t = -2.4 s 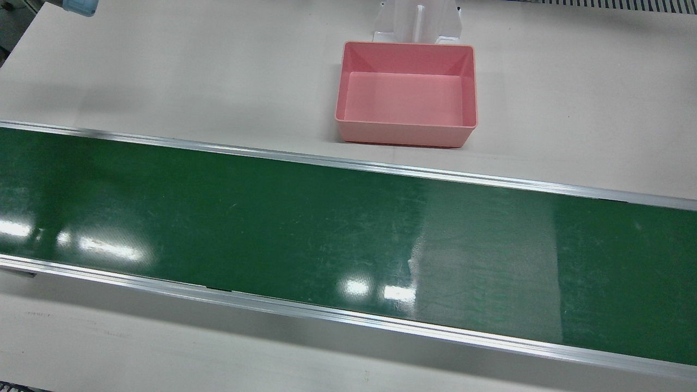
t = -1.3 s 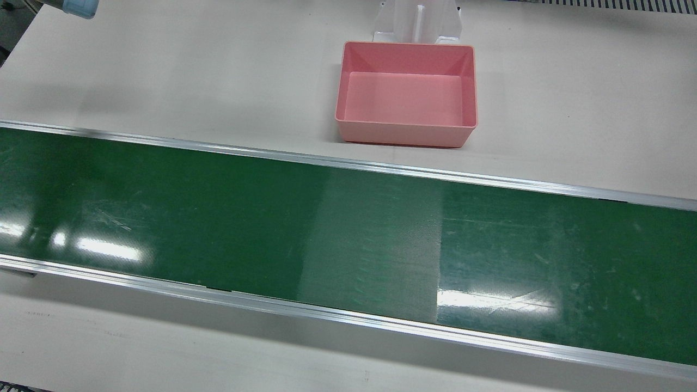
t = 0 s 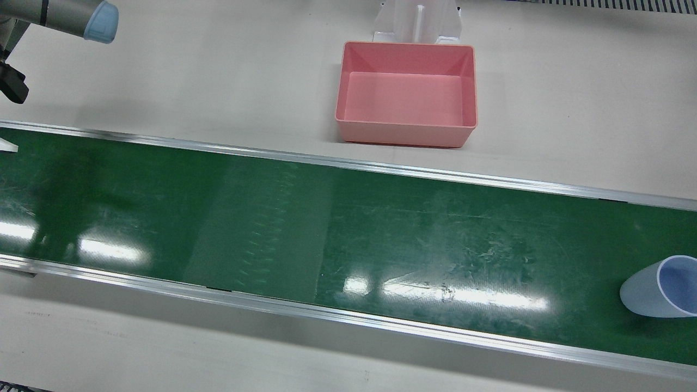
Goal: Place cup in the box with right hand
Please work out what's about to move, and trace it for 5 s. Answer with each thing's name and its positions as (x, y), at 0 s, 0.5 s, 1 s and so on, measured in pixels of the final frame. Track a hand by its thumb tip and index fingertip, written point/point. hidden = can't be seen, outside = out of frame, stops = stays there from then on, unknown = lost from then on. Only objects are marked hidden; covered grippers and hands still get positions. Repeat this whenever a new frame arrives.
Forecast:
blue plastic cup: (664, 287) (585, 275) (511, 264) (469, 257) (397, 247) (339, 238) (298, 233) (246, 226) (194, 219) (143, 212) (99, 203)
white robot hand: (17, 149)/(0, 223) (18, 147)/(0, 222) (19, 146)/(0, 221) (19, 149)/(0, 224) (39, 157)/(0, 232) (53, 162)/(0, 237) (59, 162)/(0, 237) (63, 163)/(2, 238) (67, 163)/(4, 238) (70, 165)/(8, 238) (68, 173)/(19, 237)

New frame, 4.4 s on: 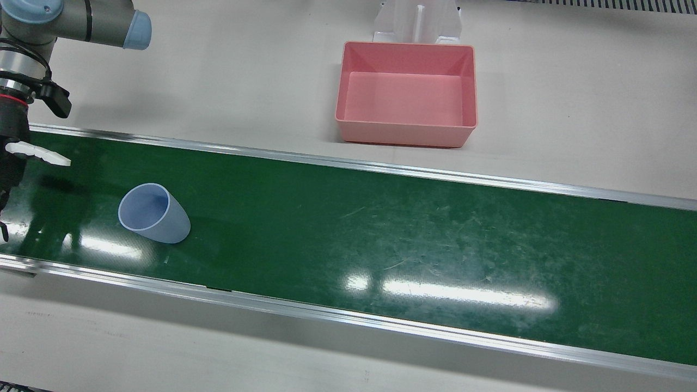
blue plastic cup: (154, 213) (109, 205) (65, 197) (31, 187) (32, 170) (107, 128) (272, 59) (346, 37) (393, 39) (397, 76) (399, 103)
white robot hand: (71, 163)/(5, 238) (68, 171)/(16, 237) (66, 178)/(27, 235) (66, 179)/(37, 230) (73, 160)/(46, 211) (125, 114)/(129, 169) (240, 41)/(299, 102) (332, 19)/(371, 78) (375, 13)/(394, 72) (343, 32)/(338, 95) (321, 46)/(300, 111)

